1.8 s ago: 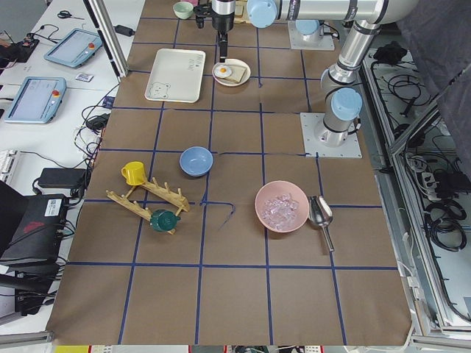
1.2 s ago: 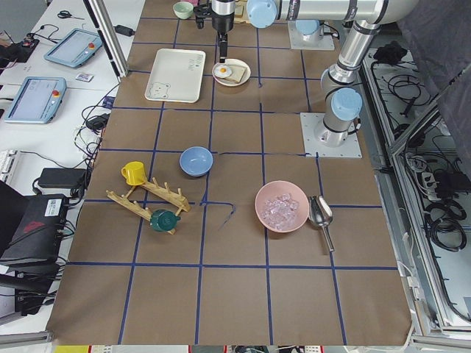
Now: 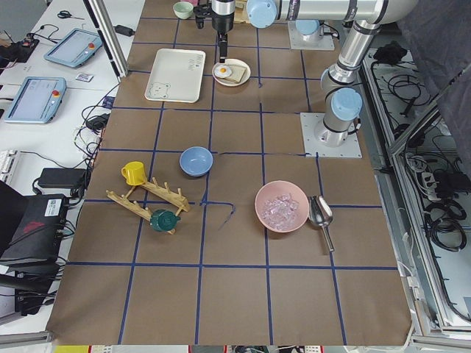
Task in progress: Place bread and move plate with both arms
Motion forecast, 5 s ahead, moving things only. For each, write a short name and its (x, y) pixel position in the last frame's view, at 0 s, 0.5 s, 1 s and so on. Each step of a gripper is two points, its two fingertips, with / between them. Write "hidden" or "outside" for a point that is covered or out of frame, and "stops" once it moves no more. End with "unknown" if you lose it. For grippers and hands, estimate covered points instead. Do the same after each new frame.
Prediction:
bread slice with brown crust: (236, 3) hidden hidden hidden (233, 60) (234, 62) (235, 64) (234, 66) stops
left gripper: (223, 63)/(223, 57) (223, 63)/(223, 57) (223, 63)/(223, 57) (223, 63)/(223, 57) (223, 63)/(223, 57) (223, 63)/(223, 57) (223, 63)/(223, 57) (223, 63)/(223, 57) (223, 63)/(223, 57) (226, 69)/(225, 62) (230, 77)/(228, 69)
right gripper: outside outside (225, 15)/(225, 12) (226, 27)/(227, 24) (228, 52)/(229, 49) (229, 58)/(231, 55) (230, 60)/(232, 57) (225, 58)/(231, 54) (221, 56)/(230, 51) (221, 44)/(229, 38) (222, 27)/(228, 21)

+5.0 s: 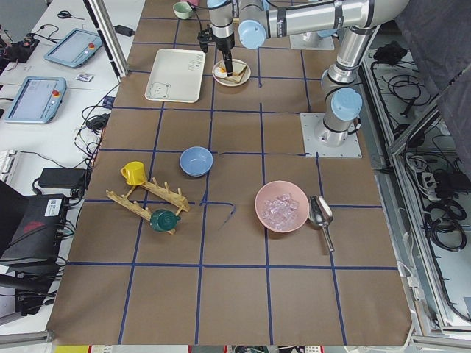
bread slice with brown crust: (233, 68) hidden hidden hidden hidden hidden (210, 66) (197, 64) (188, 66) (181, 68) (181, 68)
round cream plate: (231, 73) (231, 73) (231, 73) (231, 73) (231, 73) (223, 73) (209, 70) (196, 69) (187, 71) (180, 72) (180, 72)
left gripper: (230, 76)/(228, 69) (234, 84)/(233, 74) (239, 91)/(237, 80) (240, 92)/(239, 83) (238, 88)/(238, 85) (232, 88)/(232, 85) (220, 85)/(219, 82) (207, 85)/(206, 81) (197, 87)/(197, 83) (191, 88)/(190, 83) (200, 79)/(199, 74)

